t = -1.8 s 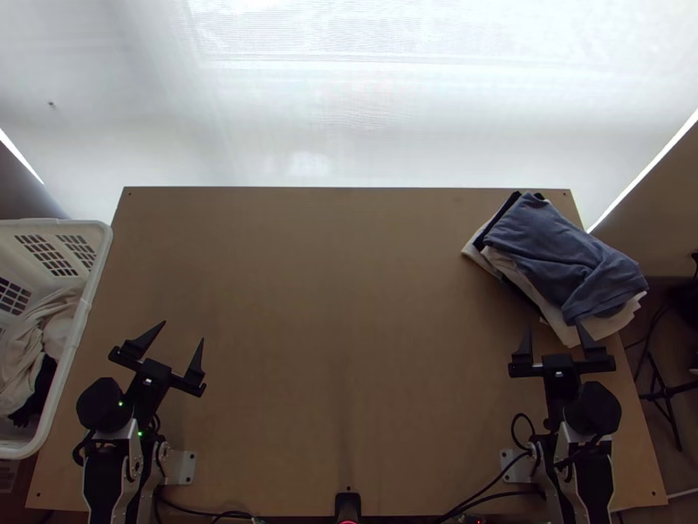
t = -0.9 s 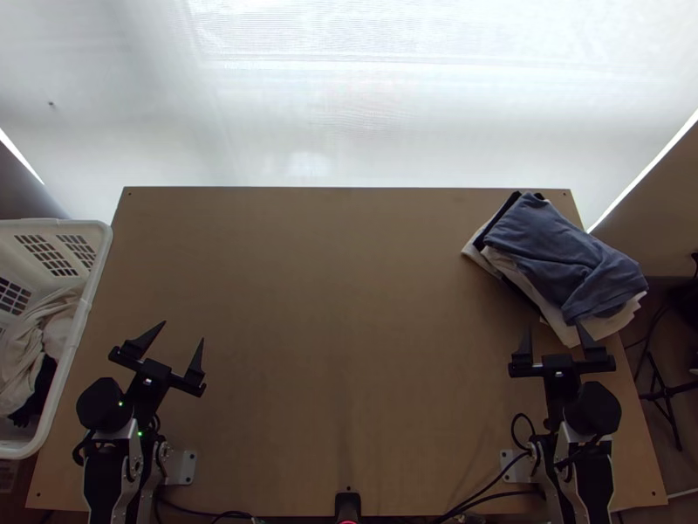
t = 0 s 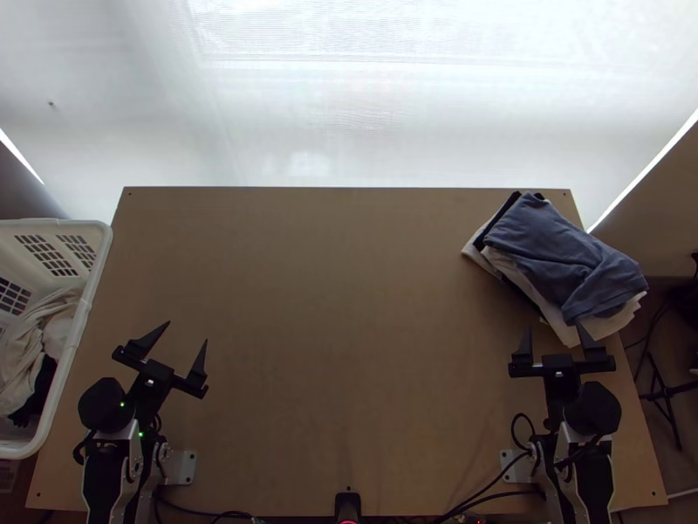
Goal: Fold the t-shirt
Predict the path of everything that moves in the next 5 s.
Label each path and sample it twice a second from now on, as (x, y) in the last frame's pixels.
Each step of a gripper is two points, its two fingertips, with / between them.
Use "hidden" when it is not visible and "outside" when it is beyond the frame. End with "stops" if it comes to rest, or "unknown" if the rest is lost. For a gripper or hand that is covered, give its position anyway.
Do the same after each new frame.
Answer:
beige t-shirt: (32, 344) (32, 344) (32, 344) (32, 344) (32, 344) (32, 344) (33, 340) (32, 331) (33, 311) (41, 260) (115, 255)
robot's left gripper: (177, 326)/(213, 347) (167, 321)/(206, 340) (67, 291)/(121, 288) outside/(7, 298) outside/(9, 347) outside/(34, 355) outside/(34, 369) (5, 366)/(5, 365) outside outside (130, 181)/(130, 181)
robot's right gripper: (525, 325)/(574, 318) (520, 326)/(568, 317) (514, 336)/(556, 319) (518, 343)/(559, 325) (538, 325)/(590, 316) (564, 287)/(622, 283) (576, 265)/(637, 263) (596, 259)/(654, 260) (594, 265)/(650, 268) (590, 280)/(644, 285) (584, 289)/(636, 296)

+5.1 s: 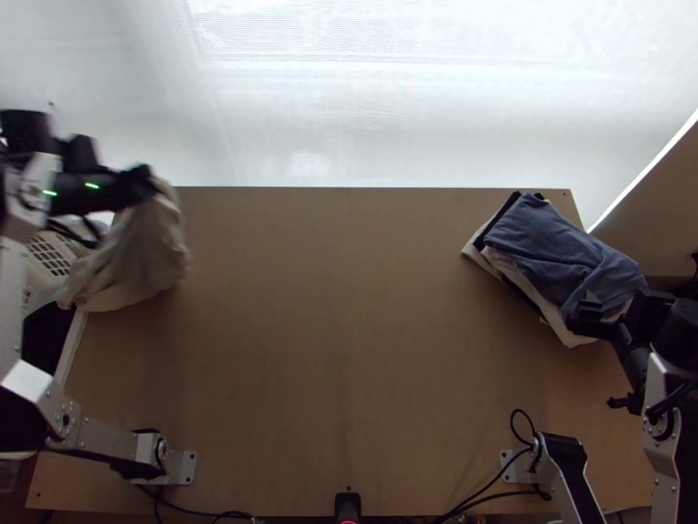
beige t-shirt: (133, 257) (227, 278) (262, 277) (297, 275) (309, 269) (309, 269) (309, 269) (309, 269) (309, 269) (309, 267) (333, 274)
robot's left gripper: (164, 193)/(165, 193) (328, 267)/(328, 267) (384, 261)/(385, 261) (376, 211)/(376, 211) (379, 189)/(415, 196) (348, 187)/(388, 197) (318, 177)/(361, 188) (290, 174)/(334, 183) (275, 169)/(320, 177) (265, 168)/(309, 173) (256, 208)/(296, 213)
robot's right gripper: (581, 290)/(632, 297) (558, 297)/(607, 300) (547, 303)/(594, 303) (539, 308)/(586, 306) (522, 310)/(567, 305) (451, 284)/(485, 279) (415, 253)/(440, 255) (407, 235)/(425, 237) (408, 237)/(424, 239) (413, 232)/(414, 232) (457, 227)/(457, 227)

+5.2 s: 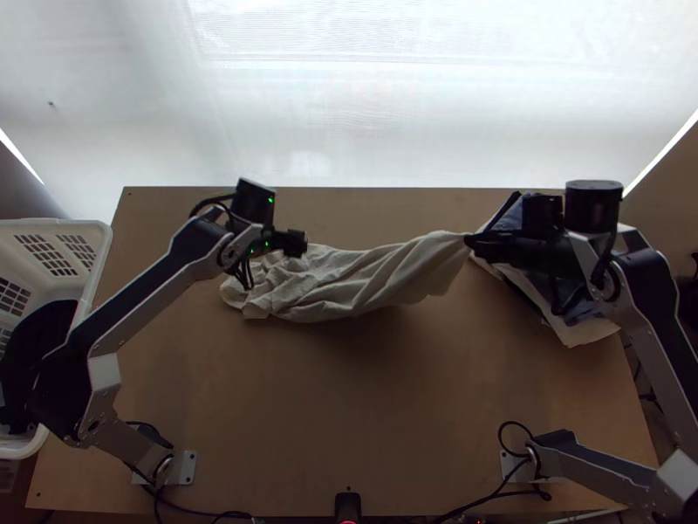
beige t-shirt: (349, 278) (350, 279) (346, 273) (318, 241) (284, 225) (273, 267) (314, 307) (319, 319) (315, 325) (311, 331) (309, 332)
robot's left gripper: (259, 238)/(296, 245) (264, 274)/(296, 285) (276, 258)/(276, 258) (193, 150)/(193, 150) (100, 133)/(100, 133) (93, 195)/(93, 195) (226, 248)/(226, 248) (281, 343)/(281, 343) (272, 391)/(272, 391) (268, 413)/(268, 413) (266, 424)/(266, 424)
robot's right gripper: (463, 239)/(464, 239) (467, 248)/(467, 248) (467, 248)/(467, 248) (469, 254)/(469, 254) (485, 246)/(485, 246) (480, 269)/(480, 269) (485, 296)/(485, 296) (473, 323)/(473, 323) (436, 297)/(467, 288) (366, 269)/(395, 256) (354, 279)/(379, 267)

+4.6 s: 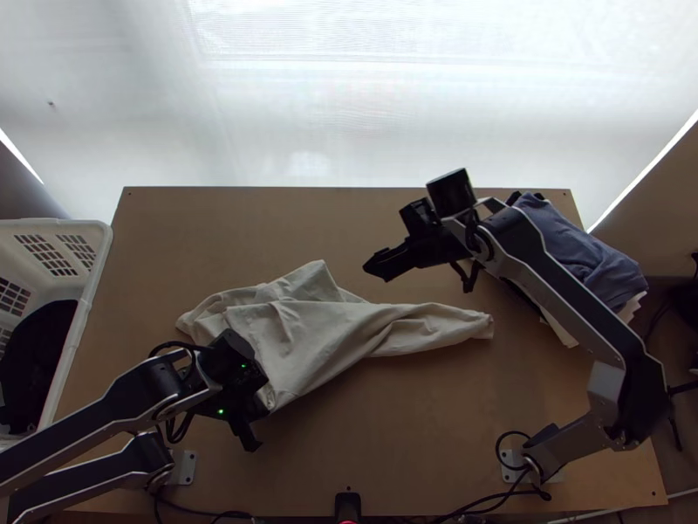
beige t-shirt: (310, 332) (309, 332) (308, 332) (314, 324) (308, 310) (301, 305) (302, 306) (302, 307) (302, 308) (298, 305) (295, 302)
robot's left gripper: (266, 416)/(266, 416) (266, 426)/(266, 426) (263, 429)/(263, 429) (262, 325)/(262, 325) (225, 239)/(225, 239) (212, 228)/(212, 228) (241, 235)/(241, 235) (255, 257)/(255, 257) (234, 243)/(234, 243) (213, 234)/(213, 234) (198, 233)/(198, 233)
robot's right gripper: (361, 270)/(389, 256) (352, 288)/(372, 277) (329, 346)/(340, 337) (340, 336)/(351, 328) (353, 330)/(364, 323) (356, 328)/(367, 322) (361, 320)/(372, 314) (345, 296)/(357, 289) (300, 328)/(311, 318) (261, 343)/(271, 330) (244, 332)/(253, 318)

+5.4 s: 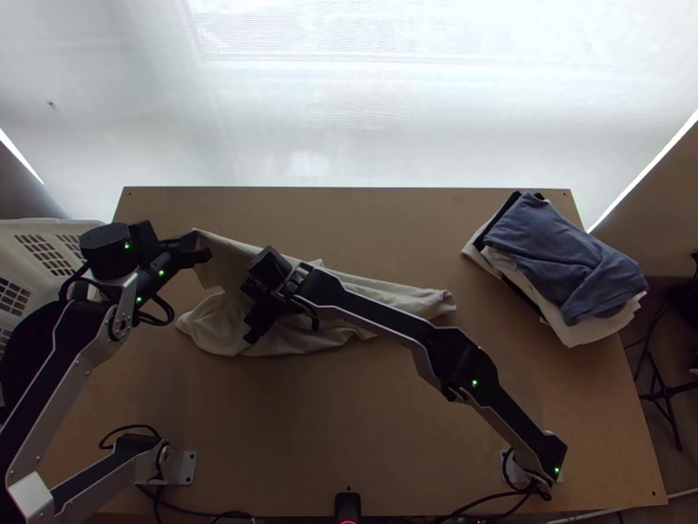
beige t-shirt: (293, 302) (296, 303) (298, 303) (298, 305) (298, 306) (298, 307) (298, 307) (298, 307) (300, 307) (302, 307) (324, 294)
robot's left gripper: (197, 236)/(197, 236) (203, 241)/(203, 241) (198, 246)/(213, 244) (187, 249)/(220, 243) (169, 249)/(203, 241) (157, 251)/(192, 243) (156, 249)/(191, 241) (157, 251)/(192, 242) (146, 253)/(181, 242) (142, 250)/(176, 239) (148, 251)/(182, 240)
robot's right gripper: (246, 320)/(255, 307) (256, 308)/(257, 308) (273, 289)/(273, 289) (264, 322)/(281, 295) (245, 331)/(257, 309) (251, 309)/(255, 304) (271, 288)/(272, 286) (251, 321)/(258, 305) (246, 317)/(251, 305) (270, 301)/(271, 300) (288, 245)/(288, 244)

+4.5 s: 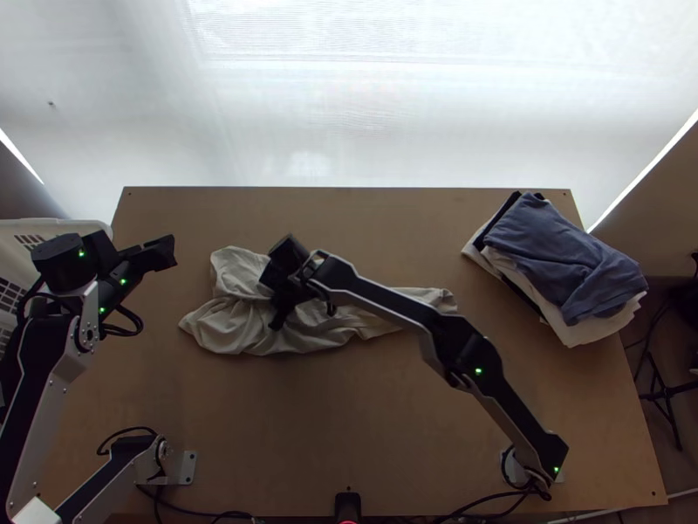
beige t-shirt: (302, 307) (324, 294) (347, 281) (364, 280) (359, 289) (353, 298) (356, 301) (357, 301) (348, 305) (337, 313) (335, 315)
robot's left gripper: (142, 250)/(176, 239) (148, 251)/(182, 240) (173, 268)/(207, 261) (180, 286)/(214, 281) (202, 314)/(235, 314) (205, 307)/(239, 308) (216, 310)/(247, 312) (236, 313)/(236, 313) (241, 363)/(241, 363) (240, 358)/(265, 374) (229, 368)/(257, 381)
robot's right gripper: (270, 301)/(271, 300) (288, 245)/(288, 244) (400, 190)/(401, 190) (479, 188)/(480, 188) (467, 229)/(468, 228) (483, 265)/(484, 265) (489, 279)/(490, 279) (489, 275)/(490, 274) (486, 268)/(487, 268) (480, 263)/(480, 263) (474, 260)/(475, 260)

